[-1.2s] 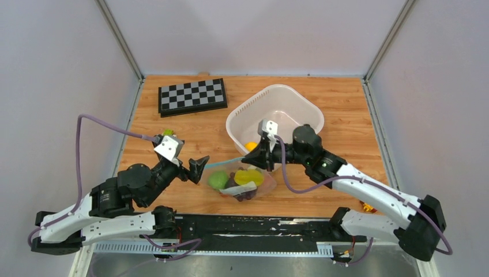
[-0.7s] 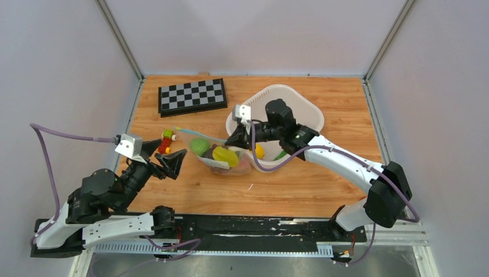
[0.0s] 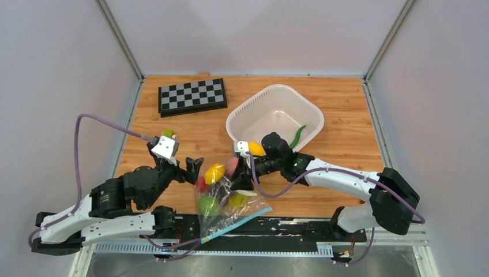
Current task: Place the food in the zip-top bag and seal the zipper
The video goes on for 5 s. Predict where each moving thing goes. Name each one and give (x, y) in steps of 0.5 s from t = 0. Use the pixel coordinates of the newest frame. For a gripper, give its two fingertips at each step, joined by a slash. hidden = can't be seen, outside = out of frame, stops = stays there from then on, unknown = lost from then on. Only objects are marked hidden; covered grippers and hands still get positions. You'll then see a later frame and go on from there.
clear zip-top bag of toy food: (227, 200) (227, 201) (228, 201) (228, 201) (228, 200) (226, 183) stops
white plastic basket: (274, 125) (284, 120) (291, 116) stops
yellow-orange toy fruit: (255, 149) hidden hidden (282, 139) (282, 139) hidden (282, 139) stops
long green chili pepper: (292, 143) (301, 134) (307, 128) stops
robot's left gripper: (180, 147)/(203, 158) (189, 165)/(211, 172) (188, 176)/(210, 178) (192, 188)/(213, 189) (202, 183)/(220, 187) (204, 159)/(224, 161) (202, 151)/(223, 154) (184, 133)/(208, 135) (166, 125)/(189, 120) (160, 128)/(182, 120) (155, 128)/(178, 120)
robot's right gripper: (230, 188)/(229, 179) (232, 164)/(237, 157) (260, 156)/(268, 152) (240, 177)/(244, 169) (240, 178)/(241, 177) (246, 151)/(247, 150) (250, 152)/(260, 142) (288, 124)/(311, 122) (318, 109)/(342, 113) (321, 98)/(346, 104) (319, 97)/(344, 102)

